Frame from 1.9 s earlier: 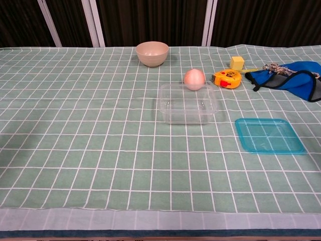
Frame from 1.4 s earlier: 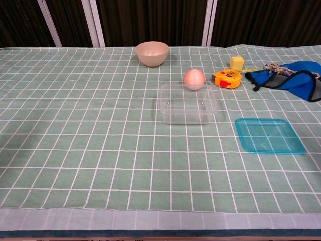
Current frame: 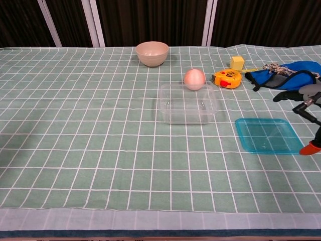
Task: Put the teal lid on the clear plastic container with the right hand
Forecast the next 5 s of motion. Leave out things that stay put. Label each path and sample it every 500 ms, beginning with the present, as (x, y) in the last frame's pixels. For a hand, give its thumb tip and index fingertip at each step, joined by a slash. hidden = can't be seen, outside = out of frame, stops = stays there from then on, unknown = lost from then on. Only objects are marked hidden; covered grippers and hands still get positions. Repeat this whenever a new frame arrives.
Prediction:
five-fingered robot hand: (301, 153)/(274, 100) (287, 154)/(264, 105) (279, 154)/(257, 108) (277, 154)/(256, 108) (278, 156)/(257, 111) (276, 157)/(255, 112) (275, 156)/(254, 109) (274, 157)/(253, 109) (273, 157)/(252, 109) (272, 156)/(253, 109) (270, 150)/(251, 103)

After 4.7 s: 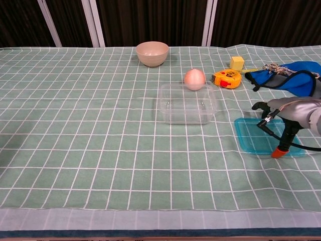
teal plastic lid: (268, 136) (264, 128) (272, 111) (273, 92) (252, 83) (225, 87) (205, 94) (196, 95) (193, 96) stops
five-fingered robot hand: (272, 156)/(253, 109) (268, 146)/(250, 98) (277, 129)/(259, 80) (278, 110)/(258, 60) (257, 99)/(238, 53) (230, 102)/(212, 59) (209, 108)/(191, 65) (199, 110)/(184, 68) (195, 110)/(181, 70) (194, 109)/(182, 69) (192, 110)/(182, 69)

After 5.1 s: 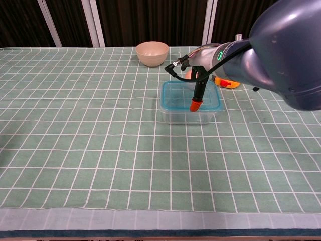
five-fingered robot hand: (192, 110)/(182, 70) (191, 111)/(181, 71) (190, 111)/(181, 71) (188, 112)/(179, 72) (188, 113)/(179, 73) (188, 113)/(179, 72) (188, 112)/(179, 73) (189, 107)/(180, 67) (194, 88)/(190, 64) (193, 80)/(194, 73) (196, 80)/(198, 76)

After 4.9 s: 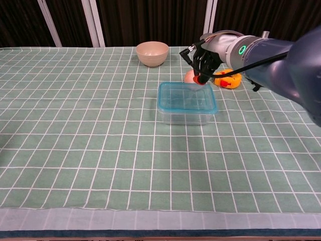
five-fingered robot hand: (194, 79)/(196, 75) (202, 83)/(203, 79) (202, 78)/(203, 75) (200, 84)/(202, 81) (198, 87)/(200, 84) (192, 81)/(193, 78) (176, 91)/(178, 88) (167, 99)/(169, 95) (164, 103)/(166, 100) (164, 106)/(166, 103) (164, 108)/(166, 105)

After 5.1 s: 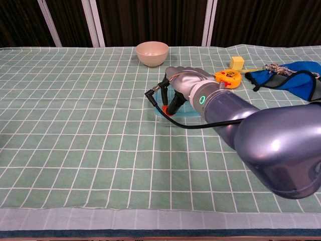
teal plastic lid: (184, 100) (185, 99) (185, 98) (185, 98) (184, 98) (184, 96) (184, 94) (184, 96) (186, 98) stops
five-fingered robot hand: (164, 108)/(166, 105) (165, 104)/(167, 101) (171, 85)/(172, 82) (168, 88)/(169, 85) (164, 89)/(166, 85) (164, 89)/(166, 85) (165, 88)/(166, 85) (164, 89)/(166, 86) (169, 92)/(170, 88) (170, 93)/(172, 89) (174, 85)/(174, 69)

